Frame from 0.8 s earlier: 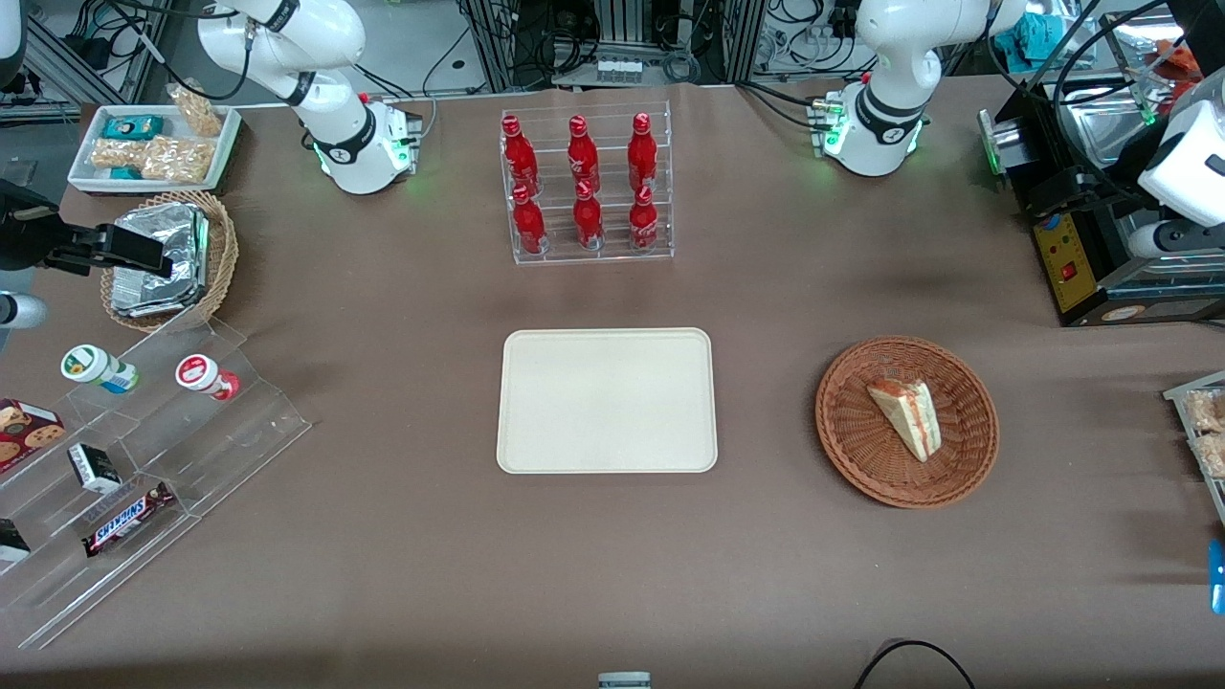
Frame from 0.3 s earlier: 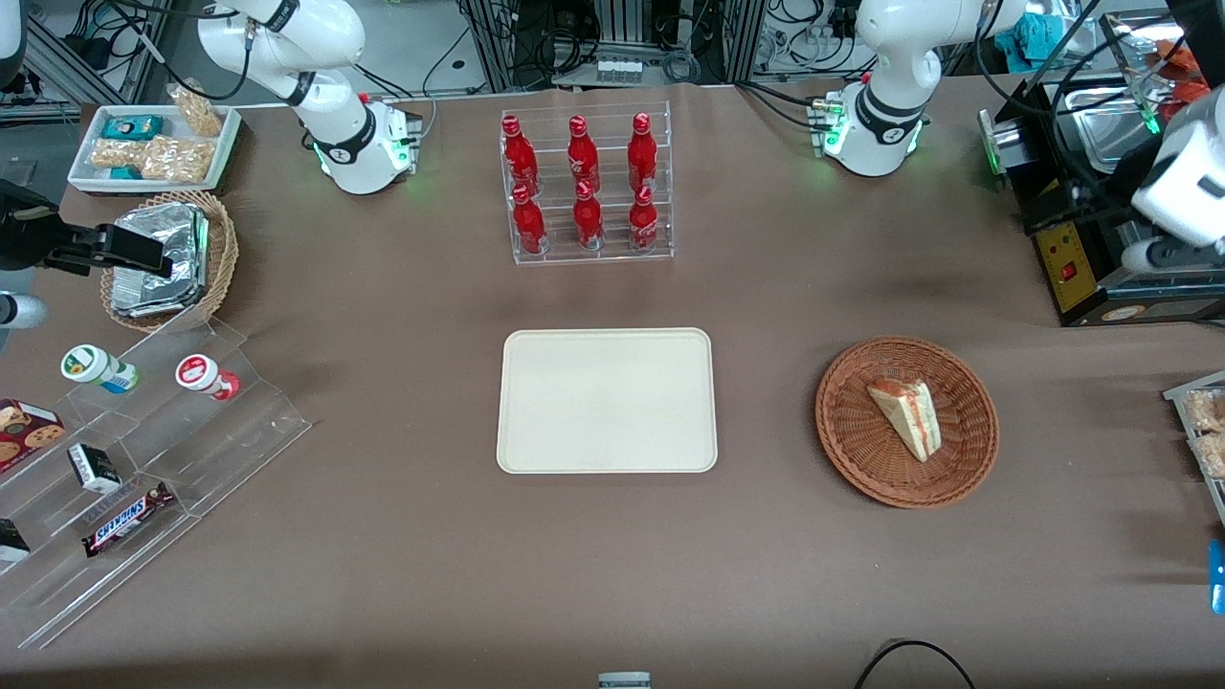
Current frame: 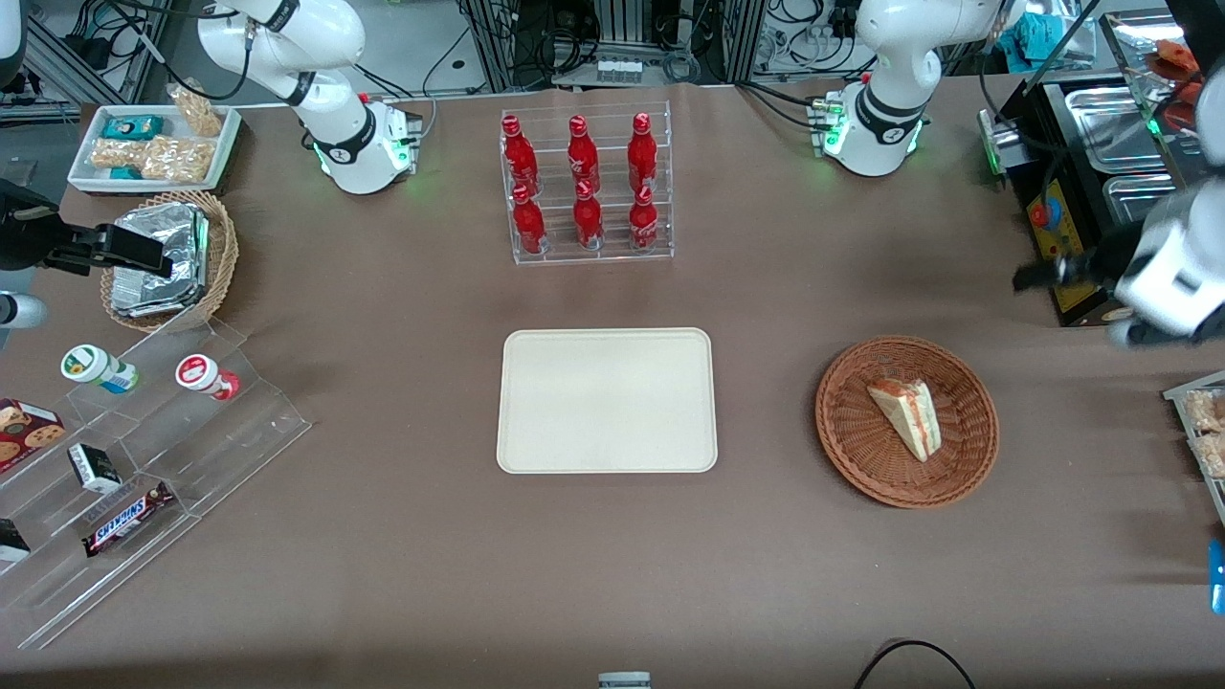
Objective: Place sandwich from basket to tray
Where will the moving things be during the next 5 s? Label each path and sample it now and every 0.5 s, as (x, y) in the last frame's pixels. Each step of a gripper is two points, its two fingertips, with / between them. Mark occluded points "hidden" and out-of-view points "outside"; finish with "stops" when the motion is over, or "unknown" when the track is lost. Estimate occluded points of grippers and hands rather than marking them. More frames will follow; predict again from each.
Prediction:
wrapped triangular sandwich: (909, 415) (909, 415) (909, 415) (909, 415) (909, 415) (909, 415) (911, 418) (864, 413) (750, 389) (665, 378) (623, 383)
gripper: (1016, 289)/(1084, 279) (970, 366)/(1017, 344) (938, 385)/(982, 358) (897, 403)/(940, 377) (893, 404)/(933, 375) (890, 413)/(928, 384) (894, 408)/(912, 394) (898, 405)/(909, 398) (737, 355)/(746, 354) (653, 350)/(661, 349) (616, 359)/(628, 358)

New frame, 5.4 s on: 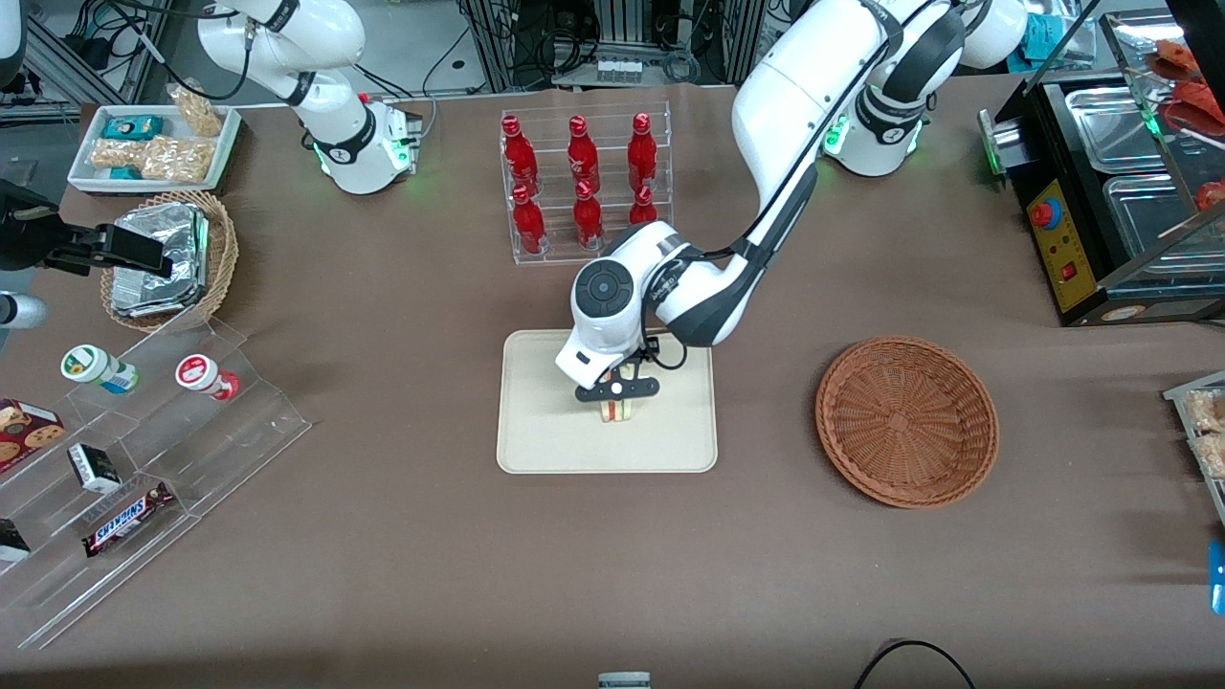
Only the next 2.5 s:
gripper: (600, 368)/(634, 365) (683, 376)/(743, 360) (909, 319)/(981, 307) (1008, 257)/(1086, 251) (1016, 256)/(1096, 249) (1039, 233)/(1118, 223)

